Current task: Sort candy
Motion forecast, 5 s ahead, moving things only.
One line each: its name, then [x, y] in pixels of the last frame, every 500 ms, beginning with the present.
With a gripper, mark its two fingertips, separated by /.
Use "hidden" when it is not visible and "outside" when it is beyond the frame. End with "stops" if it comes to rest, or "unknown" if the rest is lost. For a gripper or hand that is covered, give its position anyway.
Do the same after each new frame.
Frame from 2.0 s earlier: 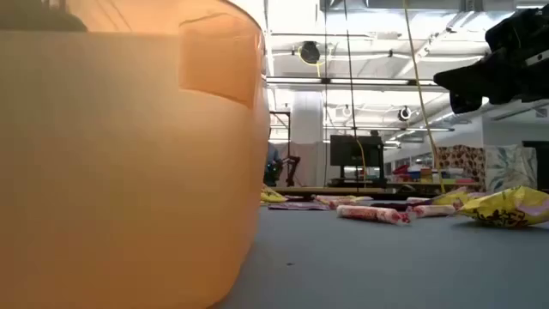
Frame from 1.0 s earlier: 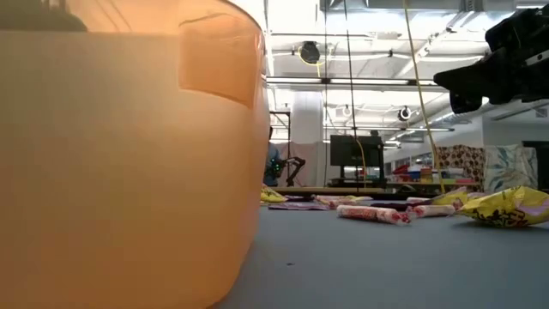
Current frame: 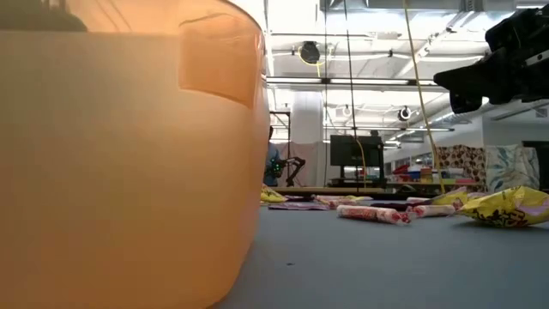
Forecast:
robot's right gripper: [434, 79]/[434, 79] [434, 79]/[434, 79] [434, 79]/[434, 79] [434, 79]/[434, 79] [434, 78]/[434, 78] [434, 78]/[434, 78] [436, 60]/[436, 60] [434, 18]/[434, 18] [404, 14]/[404, 14] [391, 12]/[391, 12] [383, 60]/[383, 60]

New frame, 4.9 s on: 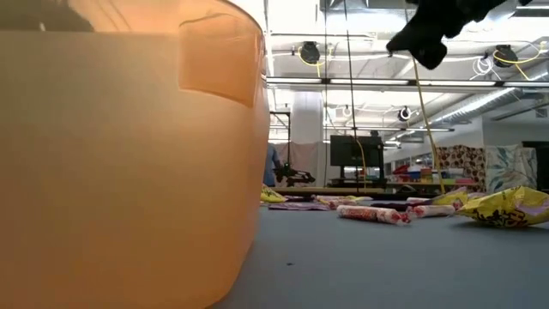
yellow candy packet: [455, 200] [455, 200] [455, 200] [455, 200] [455, 200] [455, 200] [455, 200] [455, 200] [455, 201] [453, 201] [424, 165]
robot's left gripper: [145, 75]/[144, 74] outside outside [203, 22]/[202, 20] [230, 20]/[229, 17] [257, 43]/[257, 41] [258, 46]/[259, 44] [258, 43]/[258, 40] [258, 43]/[258, 40] [258, 43]/[258, 40] [262, 34]/[262, 31]
robot's right gripper: [385, 51]/[385, 51] [374, 97]/[374, 97] [375, 147]/[375, 147] [379, 168]/[379, 168] [421, 181]/[422, 180] [447, 178]/[451, 170] [443, 179]/[452, 172] [452, 191]/[461, 183] [452, 200]/[457, 196] [454, 200]/[454, 200] [406, 147]/[406, 147]

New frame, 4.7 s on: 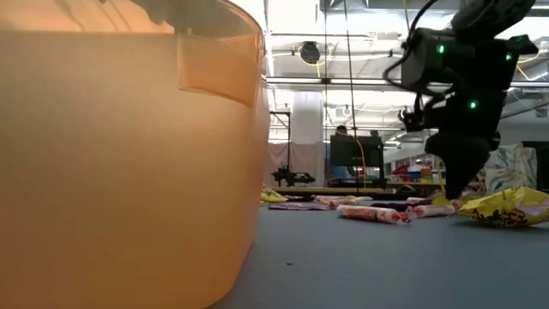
yellow candy packet: [453, 201] [404, 141] [356, 81] [337, 54] [337, 51] [333, 49] hidden hidden hidden hidden hidden
robot's left gripper: [257, 41]/[258, 38] [271, 35]/[271, 32] [286, 3]/outside [312, 26]/[312, 21] [316, 35]/[315, 33] [315, 35]/[315, 34] outside outside outside outside outside
robot's right gripper: [448, 197]/[449, 197] [373, 101]/[373, 101] [349, 47]/[349, 47] [349, 46]/[349, 46] [348, 45]/[348, 45] [352, 45]/[351, 46] [361, 59]/[362, 64] [388, 104]/[387, 107] [395, 104]/[393, 108] stops

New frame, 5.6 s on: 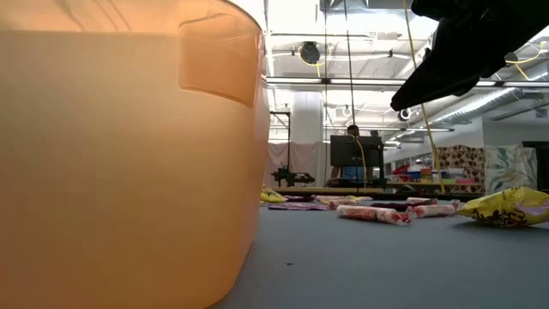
yellow candy packet: [353, 200] [353, 200] [353, 200] [353, 200] [353, 200] [353, 200] [353, 200] [353, 200] [350, 188] [343, 157] [335, 127]
robot's left gripper: outside outside outside [188, 58]/[187, 57] [198, 115]/[197, 115] [211, 109]/[205, 106] [211, 108]/[204, 104] [213, 106]/[207, 101] [215, 104]/[208, 99] [215, 104]/[208, 99] [245, 82]/[246, 78]
robot's right gripper: [394, 103]/[393, 108] [394, 103]/[393, 108] [394, 103]/[393, 108] [390, 112]/[391, 114] [383, 104]/[385, 107] [368, 113]/[373, 114] [358, 161]/[363, 158] [361, 184]/[368, 183] [355, 210]/[362, 209] [355, 198]/[356, 198] [342, 136]/[342, 136]

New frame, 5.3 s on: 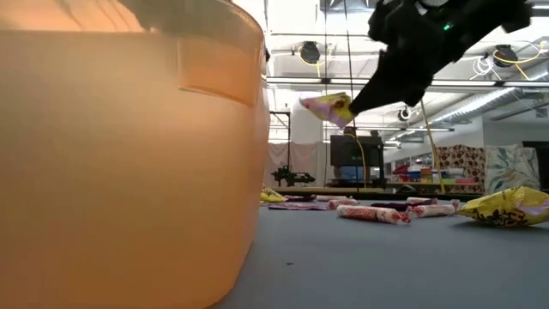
yellow candy packet: [331, 108] [340, 87] [342, 80] [338, 74] [313, 55] [277, 34] [266, 29] [265, 20] [264, 17] [261, 20] [258, 24]
robot's left gripper: [263, 63]/[270, 50] [301, 71]/[317, 46] [320, 73]/[330, 57] [326, 64]/[326, 63] [291, 32]/[291, 32] [260, 11]/[260, 10] [240, 6]/[240, 6] outside [238, 2]/[237, 3] [238, 4]/[238, 3] [214, 15]/[214, 14]
robot's right gripper: [351, 109]/[351, 109] [364, 88]/[364, 88] [361, 80]/[361, 80] [361, 80]/[361, 81] [368, 79]/[368, 88] [368, 98]/[367, 106] [347, 97]/[347, 106] [347, 97]/[347, 106] [347, 97]/[346, 105] [350, 94]/[349, 104] [401, 90]/[392, 105]

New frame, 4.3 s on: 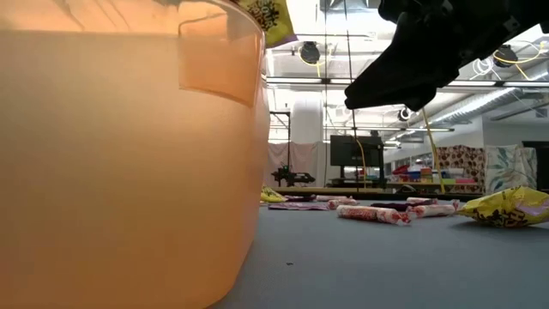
yellow candy packet: [509, 207] [509, 207] [509, 207] [509, 207] [509, 207] [510, 207] [510, 208] [459, 138] [399, 38] hidden hidden
robot's left gripper: [238, 3]/[238, 3] [232, 3]/[232, 2] [181, 48]/[180, 47] [177, 53]/[177, 52] [167, 83]/[166, 82] [169, 84]/[165, 79] [176, 82]/[170, 73] [217, 23]/[211, 9] [268, 3]/outside outside outside
robot's right gripper: [347, 96]/[347, 105] [365, 86]/[362, 99] outside/[517, 174] outside outside outside outside [512, 157]/[512, 157] outside outside outside

